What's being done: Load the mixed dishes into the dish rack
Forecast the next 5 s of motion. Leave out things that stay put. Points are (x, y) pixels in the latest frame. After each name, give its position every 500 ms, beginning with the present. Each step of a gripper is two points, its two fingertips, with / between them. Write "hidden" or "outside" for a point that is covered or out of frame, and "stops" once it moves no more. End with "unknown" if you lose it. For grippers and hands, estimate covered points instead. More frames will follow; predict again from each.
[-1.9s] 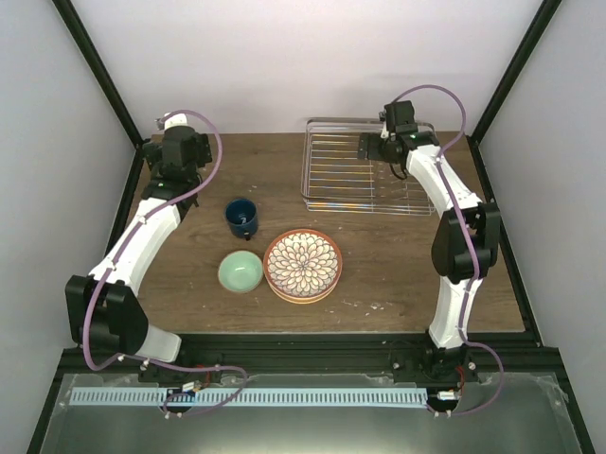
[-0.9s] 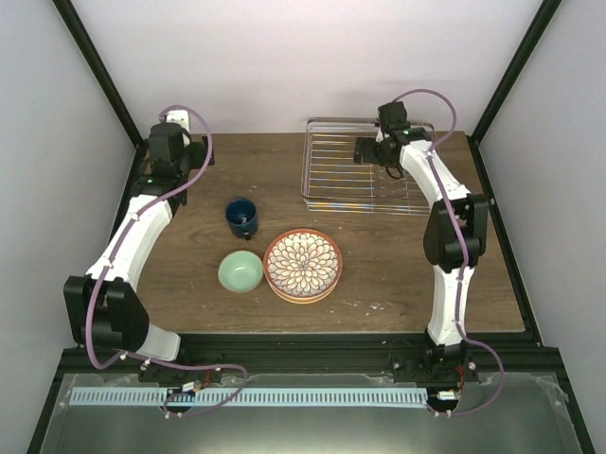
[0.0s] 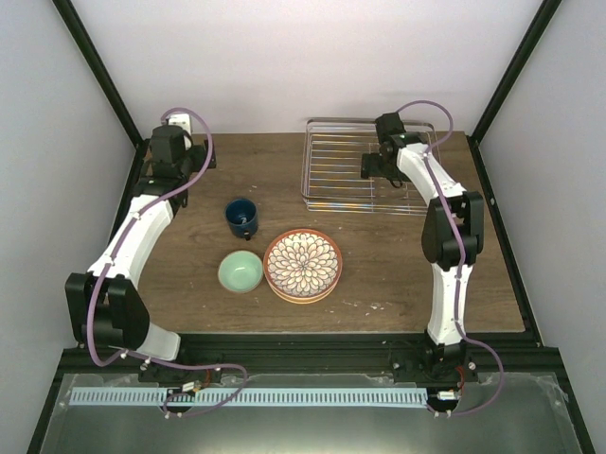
wire dish rack: (372, 167) (373, 169) (379, 177) (400, 185) (411, 193) (412, 198) (413, 202) (414, 206) stops
robot's left gripper: (170, 144)/(208, 142) (172, 149)/(210, 147) (173, 150)/(210, 148) (178, 152)/(214, 149) (177, 145)/(214, 143) (179, 143)/(215, 141) (178, 138)/(215, 136) (181, 138)/(217, 136) (188, 159)/(223, 158) (202, 191)/(234, 189) (214, 207)/(244, 205)
robot's right gripper: (367, 173)/(400, 176) (372, 186)/(405, 187) (378, 207)/(410, 208) (405, 218)/(438, 221) (417, 223)/(452, 220) (416, 227)/(451, 226) (413, 229)/(448, 236) (420, 227)/(455, 235) (424, 160)/(461, 166) (357, 162)/(389, 160) (357, 161)/(389, 159)

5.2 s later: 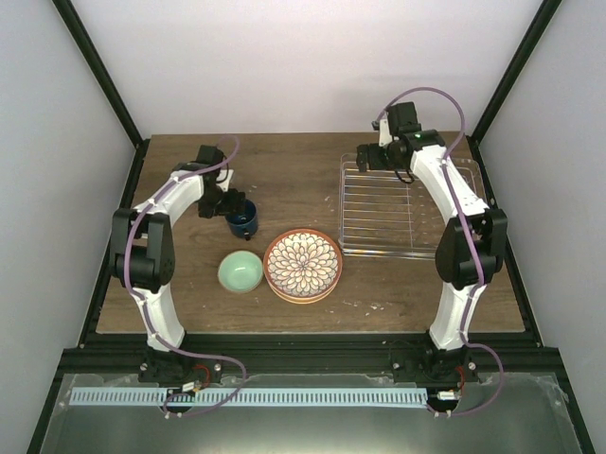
dark blue mug: (241, 218) (244, 214) (249, 189) (259, 146) (279, 141) (280, 140) (283, 144) (280, 145) (279, 144) (299, 141) (334, 148)
robot's left gripper: (217, 213)/(244, 212) (232, 214)/(235, 214) (232, 187)/(233, 186) (248, 147)/(249, 146) (269, 142)/(270, 142) (271, 141)/(272, 140) (274, 146)/(275, 145) (274, 149)/(277, 147) (278, 155)/(285, 151) (261, 165)/(274, 159) (229, 169)/(252, 163)
robot's right gripper: (357, 162)/(389, 160) (357, 165)/(388, 163) (341, 158)/(368, 159) (310, 151)/(316, 157) (299, 154)/(300, 162) (297, 155)/(297, 163) (295, 157)/(295, 163) (294, 158)/(294, 160) (293, 155)/(293, 156) (312, 152)/(313, 154) (343, 152)/(345, 152)

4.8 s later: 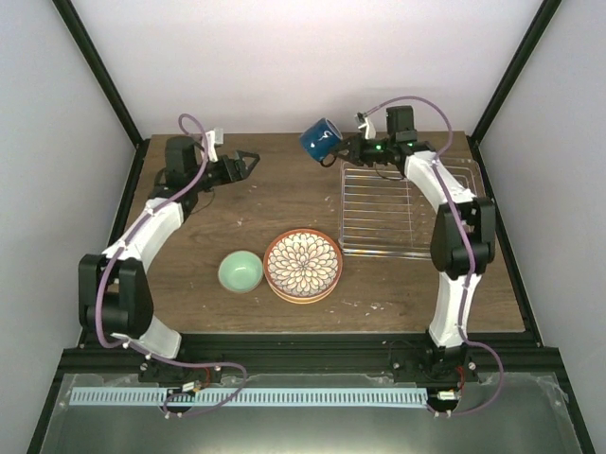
dark blue mug: (321, 141) (360, 162) (363, 173) (366, 178) (360, 170) (357, 171) (361, 174) (359, 176) (358, 177) (357, 180) (357, 183)
robot's left gripper: (238, 162)/(258, 156) (215, 201)/(242, 195) (206, 223)/(236, 217) (206, 226)/(235, 220) (206, 225)/(235, 220) (207, 225)/(236, 220) (207, 225)/(236, 220) (207, 225)/(236, 220) (207, 225)/(237, 220) (207, 226)/(237, 221) (209, 240)/(239, 235)
robot's right gripper: (330, 151)/(332, 152) (364, 169)/(367, 169) (374, 189)/(378, 188) (372, 189)/(375, 189) (364, 178)/(368, 178) (361, 180)/(365, 180) (366, 180)/(370, 180) (363, 184)/(367, 184) (361, 185)/(365, 185) (352, 190)/(374, 186) (359, 193)/(383, 189)

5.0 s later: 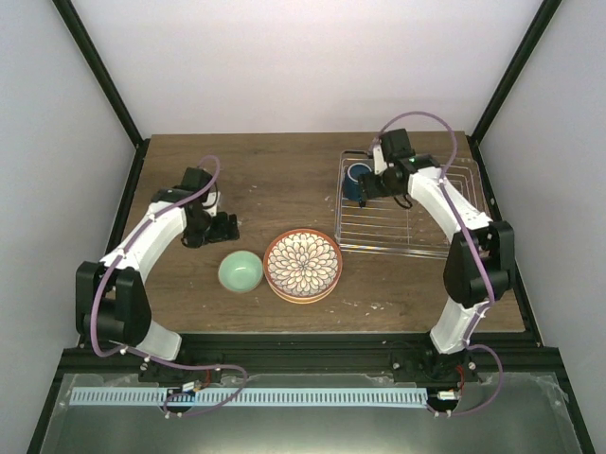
light green bowl: (241, 271) (241, 271) (241, 271) (249, 267) (251, 243) (264, 191) (271, 163) (273, 161) (275, 165) stops
robot's left gripper: (209, 242)/(239, 237) (212, 273)/(242, 268) (225, 273)/(237, 271) (230, 272)/(233, 272) (229, 252)/(231, 251) (255, 192)/(256, 191) (266, 166)/(266, 165) (267, 170)/(267, 169) (270, 175)/(270, 174) stops
robot's right gripper: (359, 190)/(384, 186) (355, 132)/(380, 129) (353, 136)/(377, 133) (352, 135)/(377, 132) (338, 141)/(360, 137) (317, 150)/(330, 146) (308, 169)/(314, 164) (301, 169)/(301, 162) (299, 171)/(295, 166) (293, 174)/(288, 169) (290, 172)/(286, 168)

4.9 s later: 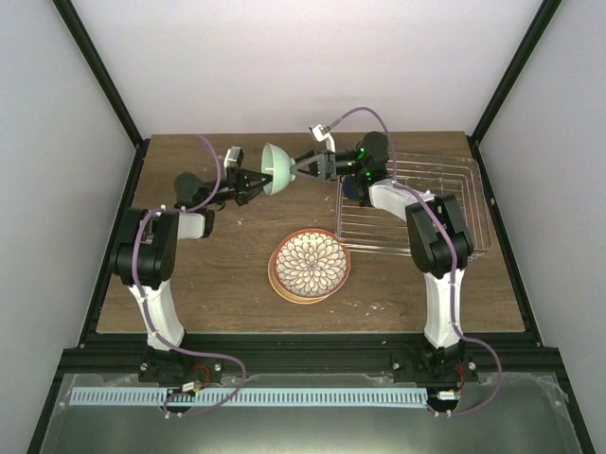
light green bowl: (277, 169) (276, 168) (274, 166) (270, 166) (267, 168) (267, 172) (279, 164) (286, 168) (302, 168) (319, 171) (336, 186)
robot's left gripper: (272, 179)/(271, 178) (271, 178)/(271, 177) (271, 175)/(270, 174) (269, 175)/(268, 172) (266, 176)/(264, 169) (267, 181)/(264, 171) (267, 189)/(264, 180) (264, 193)/(261, 184) (260, 196)/(261, 187) (232, 188)/(242, 180) (222, 196)/(234, 187)
robot's right gripper: (291, 172)/(287, 168) (289, 172)/(286, 169) (288, 170)/(285, 167) (284, 167)/(281, 165) (280, 167)/(278, 165) (280, 170)/(280, 169) (290, 163)/(293, 163) (296, 167)/(301, 168) (305, 162)/(311, 161) (326, 165)/(336, 165) (345, 182)/(359, 183)

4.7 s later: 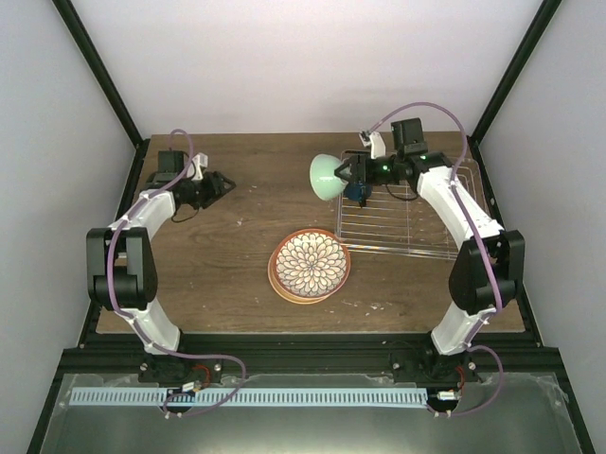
light green bowl: (328, 177) (342, 193) (357, 209) (359, 215) (363, 213) (357, 216) stops
robot's left gripper: (223, 193)/(235, 185) (222, 197)/(234, 189) (223, 199)/(234, 191) (216, 203)/(229, 197) (214, 205)/(227, 199) (214, 206)/(228, 199) (220, 208)/(237, 202) (243, 226)/(260, 227) (260, 245)/(276, 248) (272, 253)/(284, 257) (280, 255)/(287, 258)
robot's right gripper: (337, 173)/(350, 174) (353, 195)/(369, 198) (361, 201)/(378, 204) (362, 206)/(378, 209) (364, 204)/(381, 206) (352, 200)/(373, 200) (353, 190)/(378, 190) (365, 150)/(392, 150) (363, 144)/(390, 146) (366, 155)/(393, 156) (368, 163)/(394, 163)

